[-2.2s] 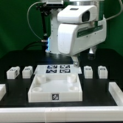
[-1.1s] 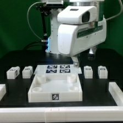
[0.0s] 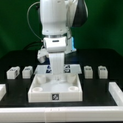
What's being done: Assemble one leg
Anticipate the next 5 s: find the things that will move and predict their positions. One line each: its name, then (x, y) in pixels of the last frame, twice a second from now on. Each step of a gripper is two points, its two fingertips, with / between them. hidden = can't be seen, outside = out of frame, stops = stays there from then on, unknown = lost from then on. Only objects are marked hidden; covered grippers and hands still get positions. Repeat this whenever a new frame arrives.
white square tabletop: (56, 88) (57, 88) (57, 88) (61, 89) (78, 94) (89, 97) stops
robot gripper: (58, 81)/(58, 73) (58, 80)/(58, 75) (58, 79)/(57, 77) (61, 80)/(61, 78) (76, 84)/(76, 82) (85, 87)/(84, 85) (85, 89)/(83, 84) (85, 91)/(82, 81) (86, 84)/(84, 74) (89, 71)/(100, 63) (91, 66)/(113, 60)

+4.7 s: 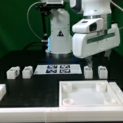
white table leg with tags: (103, 72) (103, 72) (103, 72) (103, 72) (103, 72) (103, 72) (105, 72) (105, 70) (105, 65) (106, 56) (108, 47)
robot gripper: (91, 67)/(108, 60) (92, 65)/(115, 61) (94, 64)/(118, 62) (94, 67)/(118, 65) (94, 70)/(118, 69) (96, 73)/(116, 72) (101, 75)/(112, 74) (101, 73)/(111, 73) (100, 66)/(111, 66) (100, 54)/(113, 52) (100, 41)/(115, 38)

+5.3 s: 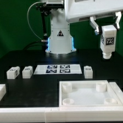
white table leg with tags: (108, 41) (111, 53) (113, 82) (113, 85) (111, 86) (112, 88) (112, 88) (111, 89) stops
robot gripper: (100, 33)/(117, 29) (101, 45)/(120, 39) (103, 74)/(122, 70) (103, 76)/(122, 72) (101, 78)/(119, 74) (102, 80)/(121, 77) (101, 80)/(120, 77) (98, 81)/(122, 77) (96, 82)/(122, 77) (99, 81)/(122, 76) (98, 81)/(120, 79)

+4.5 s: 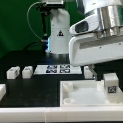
robot gripper: (99, 81)/(122, 76) (98, 81)/(120, 79) (98, 82)/(117, 82) (99, 82)/(113, 85) (102, 78)/(110, 85) (99, 77)/(118, 87) (94, 80)/(122, 83) (100, 80)/(122, 83) (106, 79)/(121, 84) (112, 78)/(120, 87) (112, 78)/(122, 88)

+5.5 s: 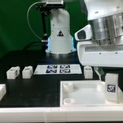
robot gripper: (101, 81)/(122, 84) (101, 82)/(122, 83) (107, 81)/(122, 86) (112, 81)/(117, 88) (106, 80)/(122, 88) (98, 84)/(122, 84) (101, 84)/(121, 85) (103, 83)/(116, 88) (103, 82)/(117, 89) (100, 84)/(122, 87) (98, 86)/(122, 81)

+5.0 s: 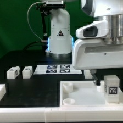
robot gripper: (98, 86)/(122, 81) (102, 85)/(121, 85) (102, 82)/(113, 88) (102, 82)/(119, 90) (100, 83)/(122, 88) (99, 84)/(122, 85) (104, 83)/(121, 85) (108, 81)/(115, 88) (110, 82)/(116, 89) (107, 83)/(116, 89) (104, 84)/(117, 88)

